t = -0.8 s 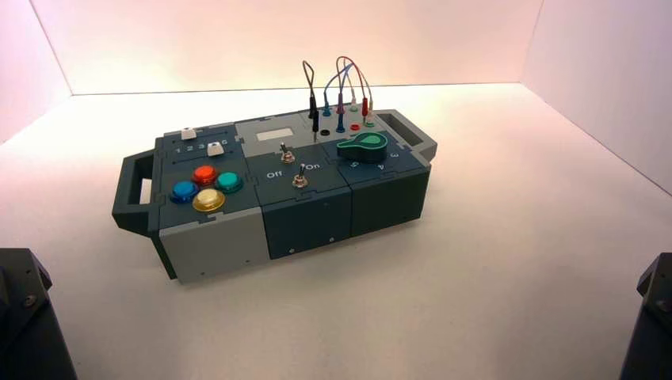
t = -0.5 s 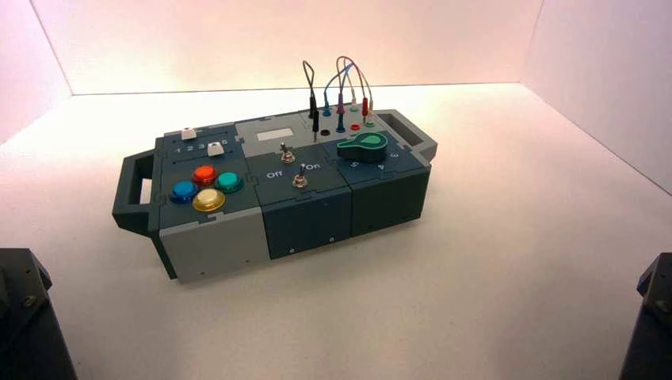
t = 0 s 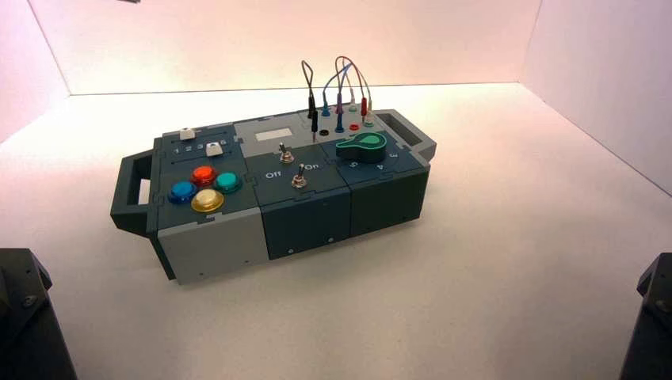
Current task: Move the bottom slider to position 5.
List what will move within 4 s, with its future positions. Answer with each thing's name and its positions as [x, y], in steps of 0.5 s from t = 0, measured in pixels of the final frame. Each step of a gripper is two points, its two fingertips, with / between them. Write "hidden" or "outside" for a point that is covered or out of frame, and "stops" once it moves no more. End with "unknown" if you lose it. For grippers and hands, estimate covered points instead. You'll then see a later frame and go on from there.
robot's left gripper: outside [128, 11]/[128, 11] [86, 15]/[86, 15] [45, 38]/[45, 38] [23, 37]/[23, 37] [19, 35]/[19, 35] [18, 34]/[18, 34] [19, 35]/[19, 35] [26, 45]/[26, 45]
robot's right gripper: outside [377, 36]/[377, 36] [242, 84]/[243, 84] [205, 123]/[205, 122] [167, 134]/[168, 134] [165, 157]/[166, 157] [196, 152]/[197, 152] [203, 150]/[204, 150] [213, 126]/[213, 126]

